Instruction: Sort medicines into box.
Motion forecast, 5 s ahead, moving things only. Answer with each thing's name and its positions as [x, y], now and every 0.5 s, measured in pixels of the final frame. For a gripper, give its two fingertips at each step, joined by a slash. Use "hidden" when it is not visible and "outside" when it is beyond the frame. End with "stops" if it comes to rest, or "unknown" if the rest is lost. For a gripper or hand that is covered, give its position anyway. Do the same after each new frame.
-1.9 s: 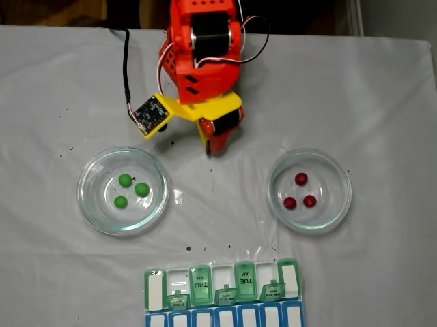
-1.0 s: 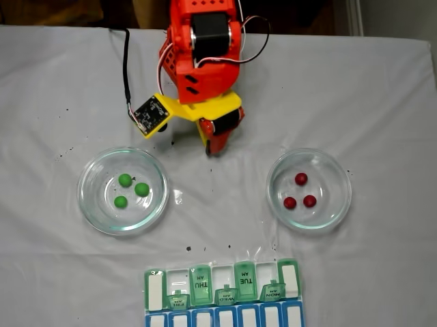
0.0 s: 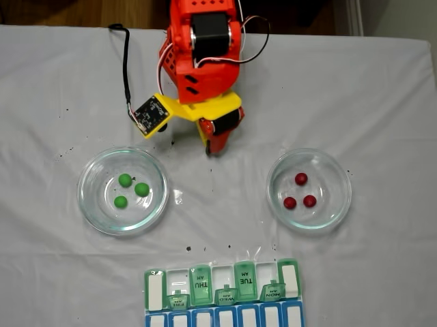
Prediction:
gripper: [204, 138]/[204, 138] [204, 138]/[204, 138] [204, 138]/[204, 138] [204, 138]/[204, 138] [218, 141]/[218, 141] [257, 145]/[257, 145] [302, 147]/[302, 147] [284, 141]/[284, 141] [286, 148]/[286, 148] [296, 157]/[316, 158] [298, 170]/[318, 171]

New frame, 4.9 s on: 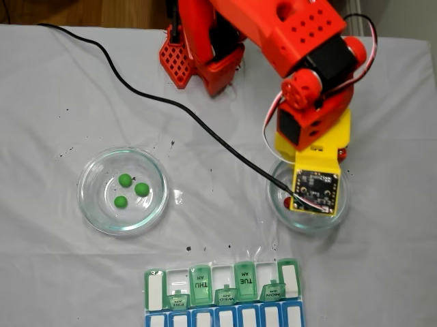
gripper: [299, 168]/[319, 170] [301, 169]/[324, 170] [295, 169]/[318, 171] [293, 173]/[316, 176] [286, 170]/[308, 174] [286, 166]/[307, 170] [287, 160]/[307, 164] [288, 157]/[297, 159] [290, 161]/[297, 162] [291, 181]/[299, 183] [273, 218]/[279, 225]

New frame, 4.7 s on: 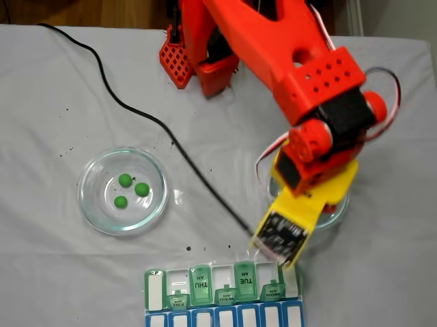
gripper: [289, 193]/[297, 196] [266, 232]/[270, 240] [262, 252]/[266, 260] [270, 266]/[275, 274] [266, 247]/[271, 255] [264, 261]/[269, 269] [269, 273]/[273, 281] [263, 259]/[277, 280] [306, 213]/[306, 213] [317, 187]/[328, 191] [308, 190]/[322, 195]

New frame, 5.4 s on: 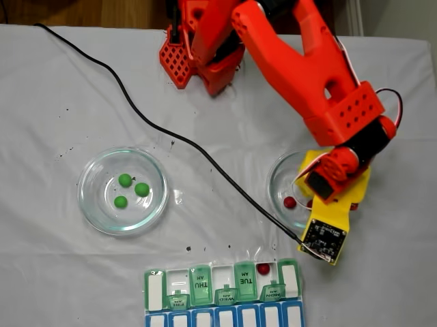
gripper: [311, 197]/[325, 202] [311, 198]/[326, 203] [308, 199]/[323, 205] [308, 194]/[326, 202] [309, 196]/[328, 203] [311, 198]/[330, 205] [313, 201]/[331, 206] [316, 203]/[329, 207] [317, 204]/[326, 207] [308, 194]/[316, 197] [285, 213]/[291, 220]

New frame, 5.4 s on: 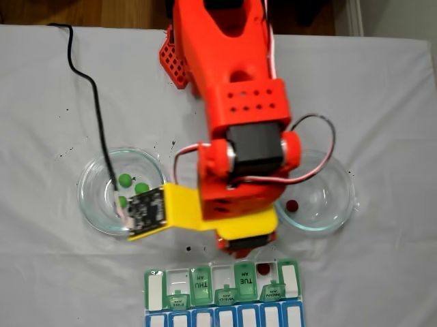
gripper: [238, 229]/[241, 238] [218, 242]/[220, 252] [219, 259]/[221, 268] [224, 270]/[228, 287] [244, 267]/[244, 268] [299, 232]/[299, 232] [308, 200]/[317, 204] [290, 192]/[303, 197] [285, 200]/[300, 206] [285, 200]/[302, 207] [285, 205]/[302, 211]

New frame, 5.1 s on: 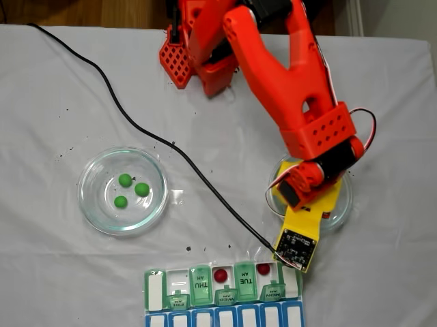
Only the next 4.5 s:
gripper: [285, 204]/[300, 210] [286, 207]/[294, 209] [288, 195]/[295, 199] [244, 233]/[249, 241] [180, 250]/[183, 258] [169, 271]/[172, 280] [176, 286]/[183, 304] [182, 261]/[184, 267] [152, 198]/[152, 198] [129, 168]/[136, 173]

